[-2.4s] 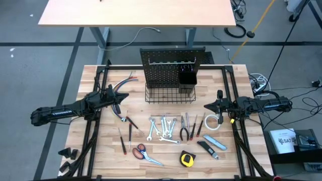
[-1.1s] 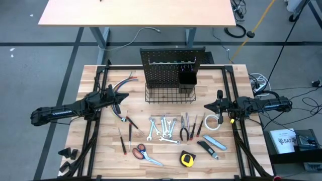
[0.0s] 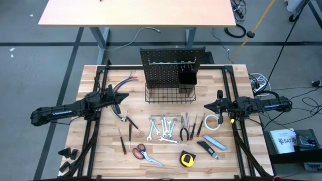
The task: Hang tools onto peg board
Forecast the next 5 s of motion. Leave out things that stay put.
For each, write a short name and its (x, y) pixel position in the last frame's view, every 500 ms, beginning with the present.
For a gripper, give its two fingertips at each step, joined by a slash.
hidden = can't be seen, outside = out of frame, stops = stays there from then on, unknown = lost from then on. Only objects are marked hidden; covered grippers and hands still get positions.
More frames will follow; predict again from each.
robot's left gripper: (129, 94)/(129, 95) (129, 94)/(129, 95) (129, 94)/(129, 95) (129, 94)/(129, 95) (129, 93)/(129, 93) (129, 96)/(129, 97) (137, 106)/(137, 107) (140, 115)/(140, 116) (144, 120)/(143, 121) (143, 106)/(144, 110) (137, 101)/(138, 105)
robot's right gripper: (204, 106)/(204, 106) (204, 106)/(204, 106) (204, 110)/(204, 110) (204, 109)/(204, 109) (204, 108)/(204, 108) (205, 106)/(205, 106) (199, 114)/(199, 111) (193, 132)/(193, 129) (204, 133)/(205, 130) (208, 129)/(212, 125) (207, 126)/(210, 121)

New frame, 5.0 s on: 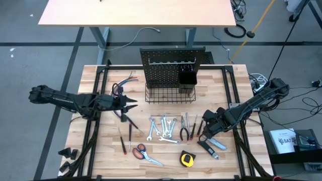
black screwdriver with red cap: (201, 126) (201, 126) hidden hidden hidden hidden hidden hidden (192, 122) (189, 104) (192, 80)
white tape roll: hidden hidden hidden (212, 122) (212, 122) hidden hidden (218, 126) stops
robot's left gripper: (137, 101)/(138, 105) (137, 105)/(138, 108) (138, 104)/(138, 108) (138, 105)/(138, 108) (138, 105)/(138, 108) (138, 104)/(138, 107) (138, 104)/(138, 108) (138, 104)/(138, 108) (138, 104)/(138, 108) (138, 103)/(138, 107) (134, 92)/(136, 95)
robot's right gripper: (207, 126)/(210, 121) (199, 129)/(203, 124) (200, 135)/(200, 128) (198, 136)/(194, 130) (199, 134)/(195, 129) (202, 130)/(197, 126) (201, 130)/(198, 127) (199, 128)/(199, 127) (187, 123)/(187, 123) (181, 102)/(181, 101) (194, 70)/(195, 69)

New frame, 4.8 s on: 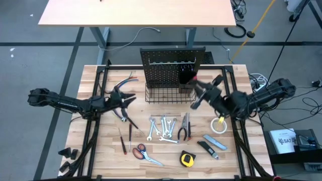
black screwdriver with red cap: (193, 84) (191, 74) (182, 70) (168, 71) (160, 69) (157, 66) (156, 65) (156, 68) stops
robot's right gripper: (192, 78)/(193, 77) (191, 65)/(192, 65) (187, 66)/(187, 65) (165, 72)/(165, 71) (153, 65)/(154, 64) (154, 61)/(155, 60) (155, 60)/(156, 60) (154, 61)/(157, 59) (154, 61)/(158, 59) (159, 71)/(162, 68) (176, 110)/(177, 106)

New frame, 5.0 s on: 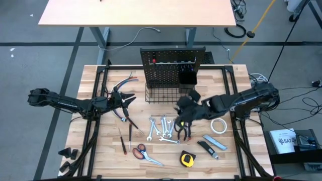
black screwdriver with red cap: (189, 128) (189, 128) (189, 128) (189, 128) (189, 128) (189, 128) (189, 128) (189, 128) hidden (163, 127) (157, 94)
robot's left gripper: (135, 94)/(136, 97) (137, 100)/(138, 104) (137, 101)/(138, 104) (141, 109)/(140, 113) (146, 120)/(145, 125) (158, 127)/(157, 131) (159, 126)/(158, 130) (159, 126)/(158, 130) (159, 121)/(158, 126) (153, 113)/(153, 117) (139, 94)/(140, 99)
robot's right gripper: (176, 110)/(177, 106) (193, 129)/(192, 126) (190, 134)/(188, 132) (191, 132)/(188, 131) (191, 131)/(188, 130) (192, 131)/(189, 130) (192, 131)/(190, 130) (186, 130)/(185, 130) (174, 130)/(173, 129) (159, 126)/(159, 125) (156, 89)/(156, 88)

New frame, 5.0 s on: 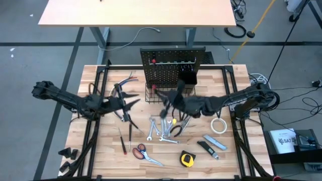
black screwdriver with red cap: (157, 94) (161, 77) (163, 66) (163, 64) (162, 64) (162, 67) stops
robot's left gripper: (139, 94)/(140, 99) (138, 93)/(139, 97) (138, 93)/(139, 97) (138, 93)/(139, 97) (138, 93)/(139, 97) (138, 93)/(139, 97) (138, 93)/(139, 97) (138, 93)/(140, 97) (141, 101)/(141, 105) (137, 110)/(137, 114) (129, 108)/(130, 111)
robot's right gripper: (156, 89)/(156, 88) (161, 70)/(162, 69) (161, 64)/(162, 64) (162, 61)/(163, 61) (161, 61)/(162, 60) (159, 63)/(163, 60) (160, 63)/(163, 60) (167, 70)/(170, 67) (161, 109)/(162, 105) (149, 119)/(150, 115) (136, 123)/(137, 119)

